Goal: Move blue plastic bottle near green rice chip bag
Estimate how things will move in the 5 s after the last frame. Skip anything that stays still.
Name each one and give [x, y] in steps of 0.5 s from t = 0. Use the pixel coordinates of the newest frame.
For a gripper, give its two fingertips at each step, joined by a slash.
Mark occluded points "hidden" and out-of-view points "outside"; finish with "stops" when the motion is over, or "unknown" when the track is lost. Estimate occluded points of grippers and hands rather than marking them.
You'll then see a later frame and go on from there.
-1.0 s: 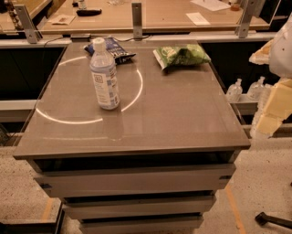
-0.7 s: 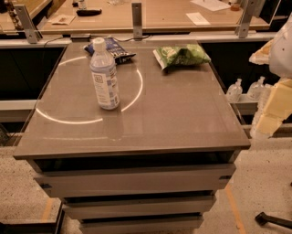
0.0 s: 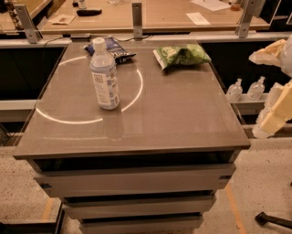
robot gripper: [257, 134]/[250, 58] [253, 136]/[244, 60] [238, 137]/[235, 61] [225, 132]/[225, 63] [212, 127]/[215, 66] [193, 124]/[203, 68] [164, 127]/[187, 72] [137, 123]/[172, 71] [115, 106]/[160, 62] [106, 94]/[155, 59] [97, 88]/[147, 55]

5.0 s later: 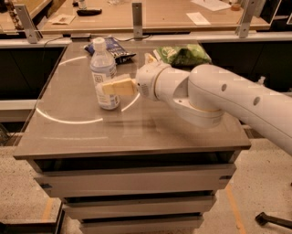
clear plastic water bottle: [105, 76] [105, 76] [108, 75] [114, 74] [119, 74] [133, 75] [143, 75] [143, 75] [143, 75] [156, 69] [194, 51]
robot gripper: [97, 88]/[147, 55] [86, 84]/[130, 46] [86, 80]/[123, 45] [93, 74]/[121, 48] [99, 69]/[120, 50] [115, 69]/[137, 53] [126, 69]/[148, 54] [126, 70]/[148, 54] [126, 70]/[148, 54] [139, 64]/[161, 48] [176, 47]/[201, 31]

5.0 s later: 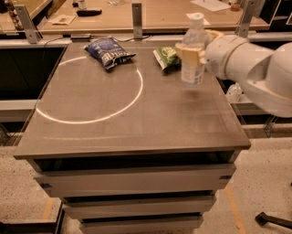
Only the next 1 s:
clear plastic water bottle: [194, 51] [197, 41] [181, 42]
robot gripper: [176, 47]/[201, 31] [180, 37]/[204, 21] [165, 37]/[188, 22]

